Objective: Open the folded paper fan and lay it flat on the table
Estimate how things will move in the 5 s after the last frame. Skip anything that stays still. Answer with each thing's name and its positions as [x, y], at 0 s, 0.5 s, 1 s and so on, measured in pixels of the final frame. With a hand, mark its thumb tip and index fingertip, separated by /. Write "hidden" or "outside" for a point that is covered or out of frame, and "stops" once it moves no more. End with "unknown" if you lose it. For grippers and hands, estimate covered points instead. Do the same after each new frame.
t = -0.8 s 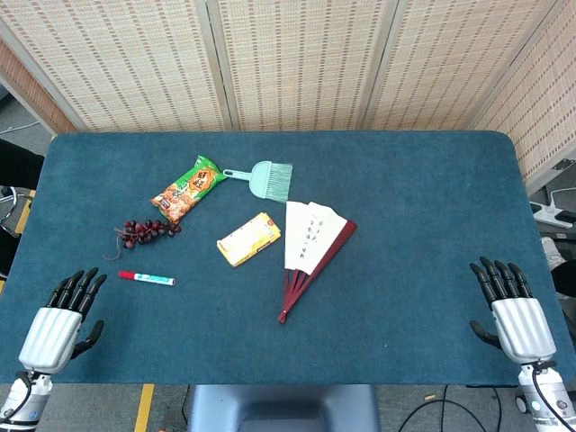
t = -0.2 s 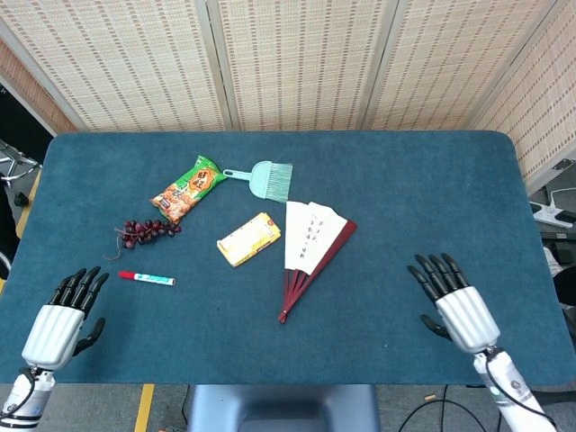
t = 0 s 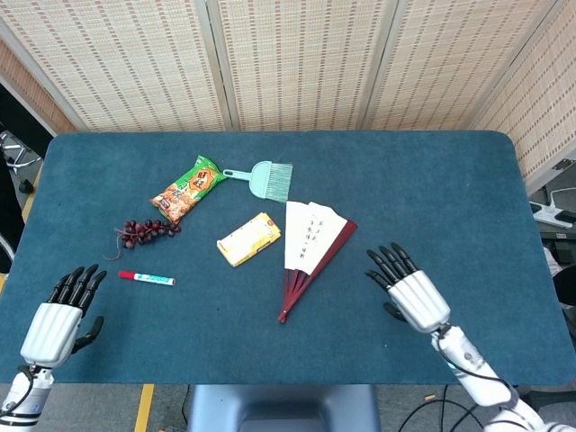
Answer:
paper folding fan with red ribs: [311, 247] [311, 247] [311, 247] [309, 246] [307, 243] [307, 242] [295, 244] [272, 240] [248, 236] [232, 239] [228, 241]
left robot hand: [101, 317]/[106, 271] [97, 314]/[101, 268] [95, 313]/[99, 268] [92, 311]/[95, 266] [90, 310]/[92, 264] [96, 308]/[99, 263] [125, 306]/[131, 269] [160, 286]/[163, 251] [193, 265]/[192, 231] [216, 260]/[215, 227] [220, 254]/[218, 220]
right robot hand: [384, 304]/[365, 273] [349, 274]/[334, 254] [317, 269]/[304, 251] [315, 267]/[304, 251] [311, 264]/[301, 248] [308, 258]/[300, 243] [297, 249]/[292, 234] [277, 240]/[273, 226] [256, 233]/[253, 221] [241, 236]/[238, 225] [237, 237]/[235, 227]

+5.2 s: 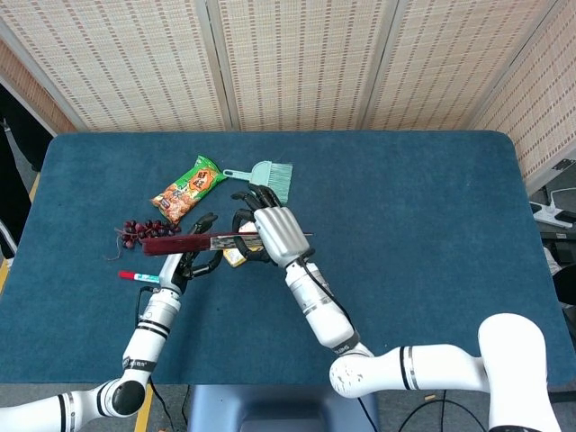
paper folding fan with red ribs: [227, 241] [225, 241] [225, 234] [229, 221] [231, 239] [234, 238] [230, 228] [243, 241] [261, 264] [263, 275] [266, 278]
left robot hand: [220, 251]/[218, 217] [217, 249]/[211, 221] [208, 242]/[211, 217] [185, 232]/[185, 219] [156, 219]/[152, 205] [153, 213]/[148, 198] [164, 225]/[162, 202] [170, 250]/[165, 215] [174, 280]/[171, 232] [173, 288]/[176, 245] [168, 285]/[171, 243]
right robot hand: [237, 238]/[235, 228] [235, 238]/[233, 229] [240, 234]/[238, 225] [268, 228]/[266, 219] [292, 241]/[290, 228] [304, 249]/[302, 237] [302, 257]/[295, 248] [312, 282]/[303, 274] [325, 310]/[298, 286] [350, 327]/[322, 299] [387, 342]/[355, 291]

